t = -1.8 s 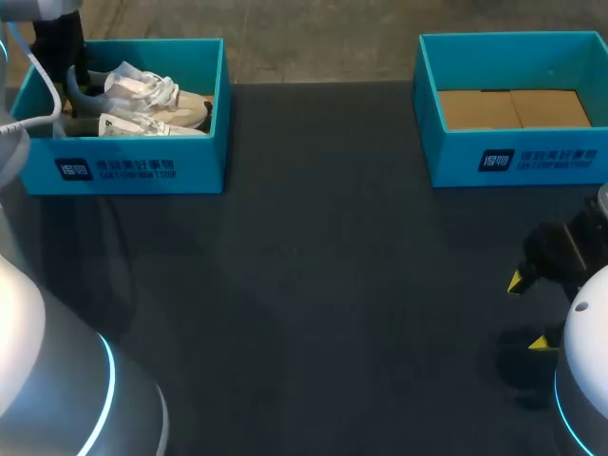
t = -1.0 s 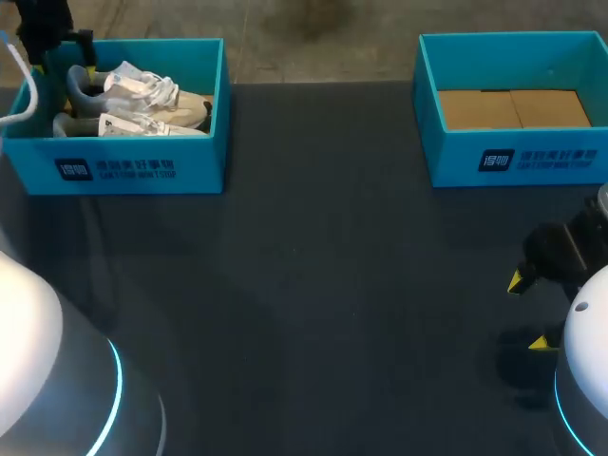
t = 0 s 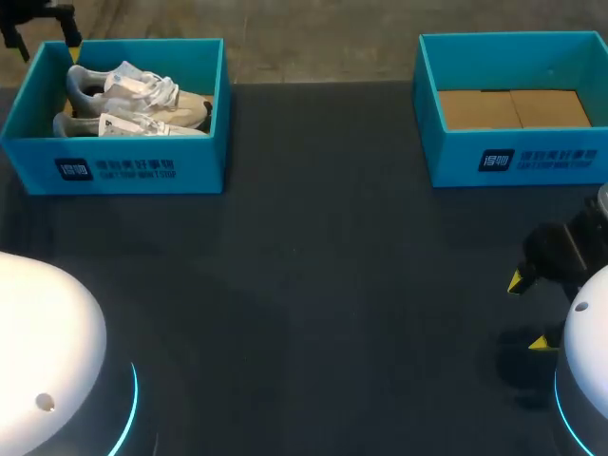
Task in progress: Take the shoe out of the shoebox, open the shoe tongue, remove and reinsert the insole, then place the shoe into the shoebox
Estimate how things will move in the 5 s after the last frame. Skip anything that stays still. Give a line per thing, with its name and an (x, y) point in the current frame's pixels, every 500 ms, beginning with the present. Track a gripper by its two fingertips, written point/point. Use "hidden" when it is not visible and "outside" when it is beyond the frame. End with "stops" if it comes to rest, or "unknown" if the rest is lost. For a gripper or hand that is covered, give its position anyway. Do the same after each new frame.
robot's left gripper: (72, 60)/(27, 60) (62, 89)/(15, 89) (61, 102)/(14, 101) (67, 115)/(21, 114) (75, 115)/(31, 114) (77, 127)/(33, 126) (81, 135)/(38, 133) (83, 141)/(44, 138) (84, 145)/(49, 144) (71, 148)/(58, 147) (69, 145)/(59, 144)

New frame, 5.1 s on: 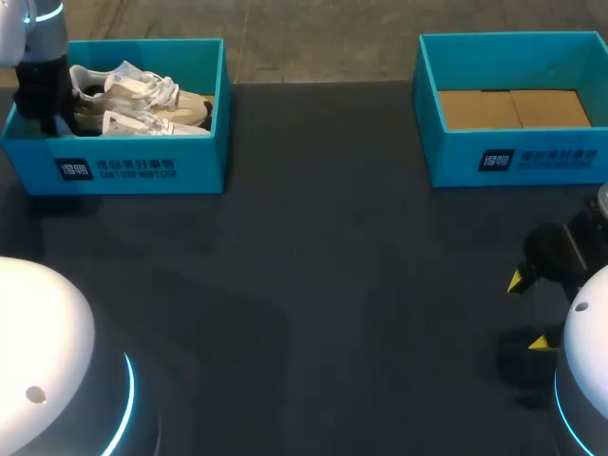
white sneaker with black logo: (134, 139) (130, 124) (125, 124) (118, 108) (100, 78) (89, 54) (93, 61) (114, 95) (142, 133) (168, 166) (219, 222)
robot's left gripper: (68, 143)/(59, 142) (62, 130)/(53, 130) (55, 134)/(48, 134) (45, 115)/(37, 114) (23, 84)/(15, 83) outside outside (12, 106)/(2, 105) (50, 145)/(39, 143) (54, 164)/(43, 162) (120, 218)/(110, 215)

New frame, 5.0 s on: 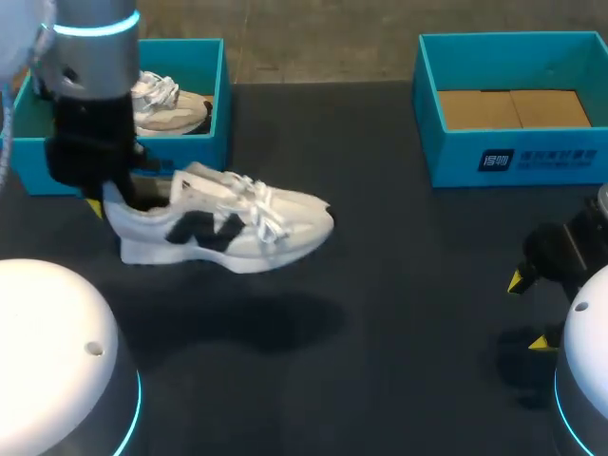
white sneaker with black logo: (219, 222) (272, 274) (297, 290) (321, 306) (340, 319) (347, 323) stops
robot's left gripper: (120, 218)/(110, 215) (176, 261)/(166, 258) (208, 287)/(199, 284) (231, 302)/(222, 300) (248, 310)/(239, 308) (256, 314)/(247, 312) (281, 306)/(239, 298) (268, 278)/(210, 282) (240, 257)/(182, 275) (203, 238)/(151, 266) (174, 248)/(134, 288)

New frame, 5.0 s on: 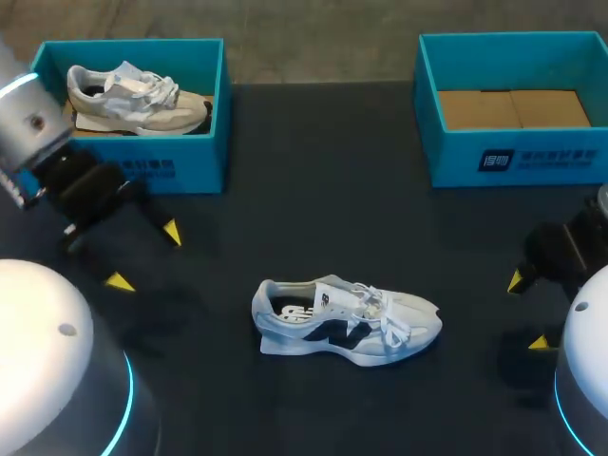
robot's left gripper: (174, 248)/(134, 288) (165, 248)/(142, 292) (165, 263)/(154, 310) (176, 278)/(162, 325) (201, 298)/(180, 344) (211, 296)/(196, 340) (212, 295)/(201, 341) (216, 294)/(208, 337) (232, 299)/(226, 343) (247, 295)/(241, 339) (259, 297)/(253, 341)

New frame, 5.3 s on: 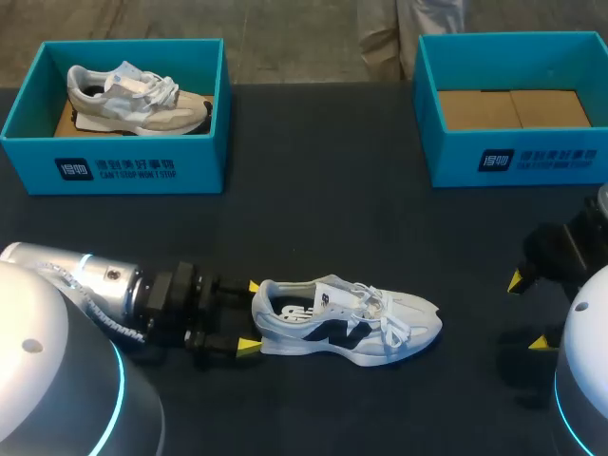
robot's left gripper: (268, 300)/(261, 343) (282, 300)/(275, 343) (294, 301)/(288, 343) (300, 303)/(294, 345) stops
robot's right gripper: (534, 347)/(515, 296) (534, 347)/(515, 296) (534, 347)/(515, 296) (534, 347)/(515, 296) (534, 347)/(515, 296) (534, 344)/(514, 293) (488, 314)/(494, 271) (465, 306)/(484, 267) (405, 300)/(451, 276) (390, 297)/(439, 275) (353, 299)/(411, 286)

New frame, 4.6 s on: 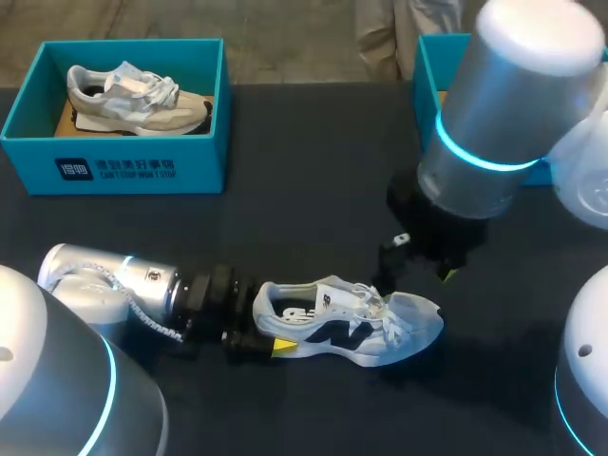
robot's right gripper: (384, 299)/(435, 280) (342, 298)/(401, 285) (306, 302)/(365, 289) (309, 299)/(365, 284) (308, 305)/(361, 288) (316, 305)/(366, 287) (323, 309)/(374, 292) (333, 308)/(385, 292) (344, 303)/(396, 286) (350, 304)/(402, 287) (353, 308)/(386, 299)

